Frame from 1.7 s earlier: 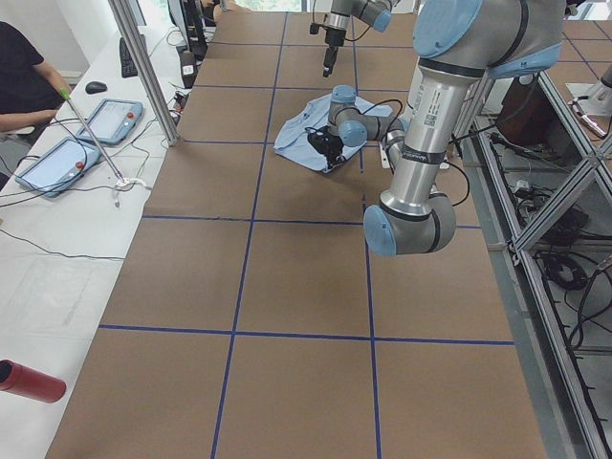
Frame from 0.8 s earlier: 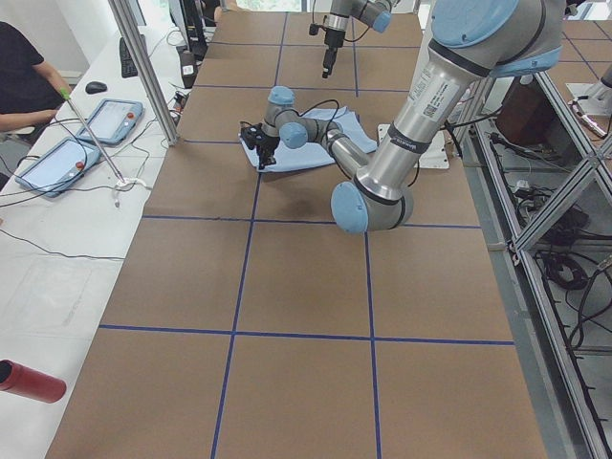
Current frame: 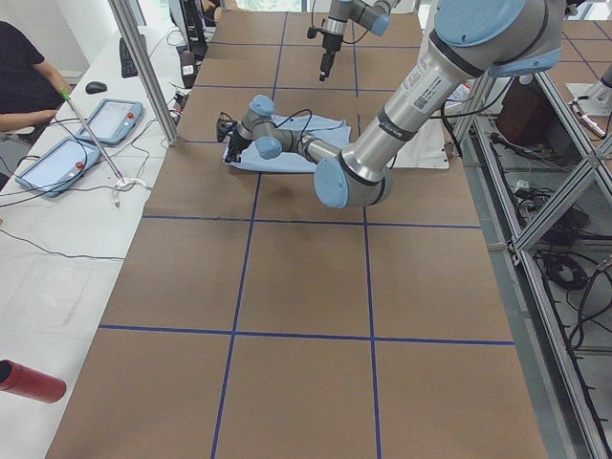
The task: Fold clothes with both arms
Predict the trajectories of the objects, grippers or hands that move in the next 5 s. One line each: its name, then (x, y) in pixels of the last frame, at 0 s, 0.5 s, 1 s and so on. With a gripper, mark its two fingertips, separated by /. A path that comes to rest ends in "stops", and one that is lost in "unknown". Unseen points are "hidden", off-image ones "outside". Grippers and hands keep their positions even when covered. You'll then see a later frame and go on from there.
robot's left gripper: (228, 161)/(228, 161) (225, 164)/(225, 151) (238, 166)/(238, 147) (261, 156)/(261, 137) (268, 160)/(267, 142) stops
robot's right gripper: (322, 82)/(326, 78) (321, 86)/(326, 81) (324, 100)/(326, 91) (332, 118)/(330, 106) (340, 128)/(335, 117) (338, 127)/(335, 122) stops

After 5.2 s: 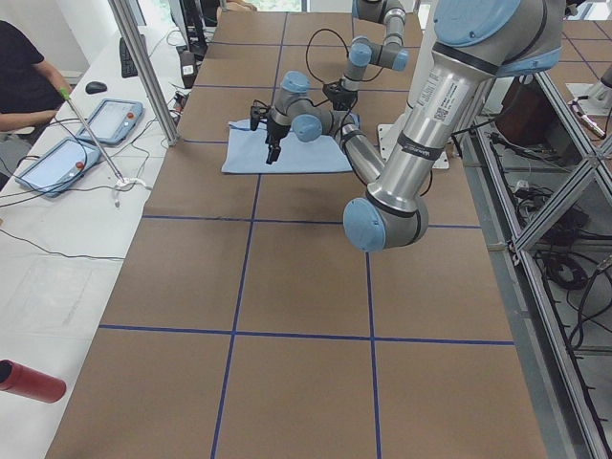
light blue shirt: (287, 145) (287, 145) (289, 143) (293, 140) (296, 137) stops
robot's right gripper: (337, 125)/(337, 125) (330, 121)/(330, 121) (329, 116)/(329, 116) (342, 99)/(342, 99) (341, 105)/(337, 96) (324, 116)/(320, 103) (320, 119)/(317, 110) (321, 119)/(319, 113) (323, 120)/(322, 116) (324, 119)/(324, 119) (319, 114)/(319, 114)

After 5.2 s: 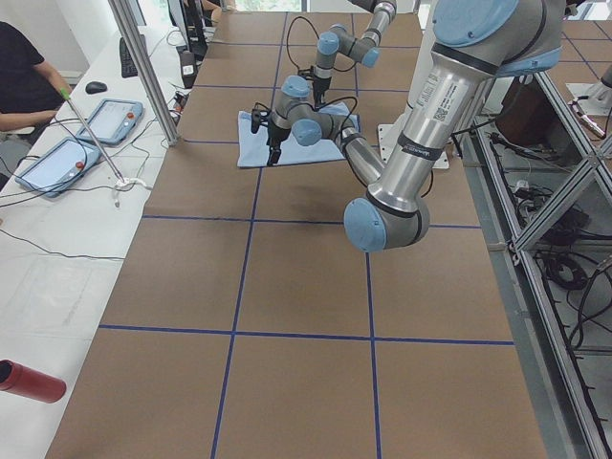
robot's left gripper: (269, 165)/(269, 147) (270, 165)/(270, 146) (270, 164)/(270, 146) (277, 161)/(276, 142) (265, 163)/(265, 144) (249, 164)/(249, 146) (242, 165)/(242, 147) (241, 162)/(242, 149) stops
robot's right gripper: (317, 111)/(317, 111) (324, 97)/(323, 97) (324, 98)/(322, 91) (314, 101)/(310, 89) (308, 98)/(304, 86) (307, 94)/(304, 83) stops

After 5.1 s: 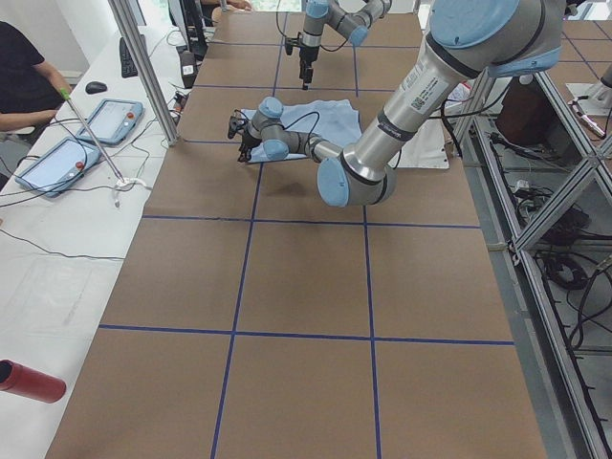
robot's left gripper: (240, 161)/(241, 152) (242, 162)/(243, 153) (242, 157)/(242, 157) (238, 153)/(238, 153) (226, 154)/(226, 154) (230, 156)/(231, 145) (262, 154)/(261, 135) (301, 151)/(294, 133) (332, 151)/(322, 135) (348, 152)/(338, 136) (360, 153)/(351, 137)

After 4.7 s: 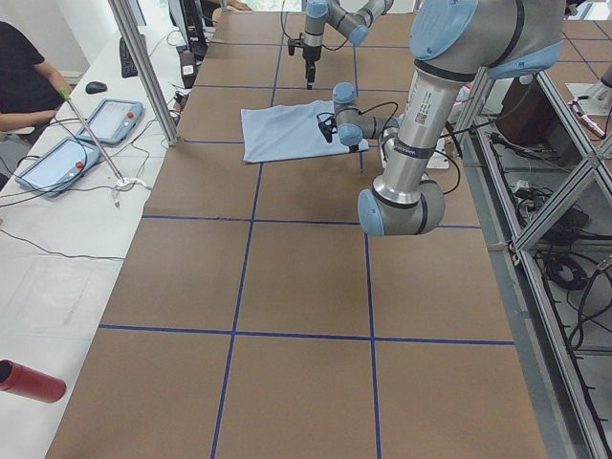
robot's left gripper: (352, 152)/(342, 136) (363, 153)/(354, 138) (370, 153)/(361, 140) (371, 152)/(363, 141) (371, 152)/(364, 142) (371, 150)/(365, 141) (369, 147)/(367, 144) (366, 147)/(366, 147) stops
robot's right gripper: (310, 90)/(308, 80) (310, 90)/(308, 80) (310, 90)/(308, 80) (310, 90)/(308, 80) (310, 91)/(308, 80) (310, 91)/(308, 81) (310, 91)/(308, 81) (310, 91)/(308, 81) (310, 91)/(309, 81) (314, 95)/(315, 85) (328, 107)/(333, 97)

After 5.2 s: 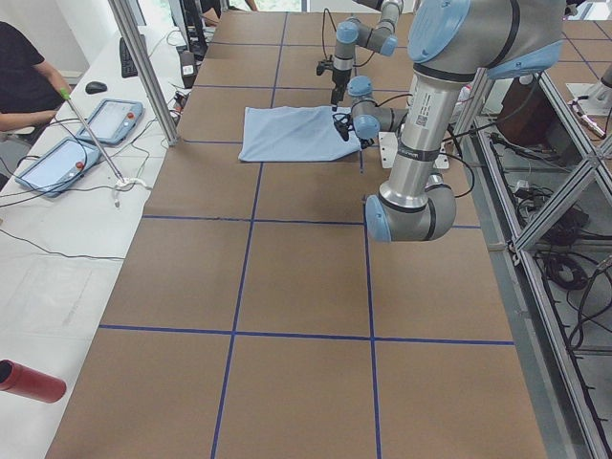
robot's left gripper: (364, 148)/(364, 148) (364, 146)/(364, 145) (364, 144)/(364, 143) (364, 143)/(364, 143) (364, 142)/(364, 142) (364, 142)/(364, 142) (366, 138)/(366, 137) (371, 135)/(371, 134) (371, 127)/(371, 127) (337, 127)/(337, 127) (292, 133)/(292, 133)
robot's right gripper: (337, 113)/(343, 104) (348, 120)/(356, 110) (350, 120)/(358, 110) (352, 121)/(359, 111) (354, 120)/(356, 117) (355, 119)/(355, 119) (355, 115)/(355, 115) (360, 110)/(361, 109) (360, 109)/(360, 108) (326, 104)/(326, 103) (291, 104)/(291, 104)

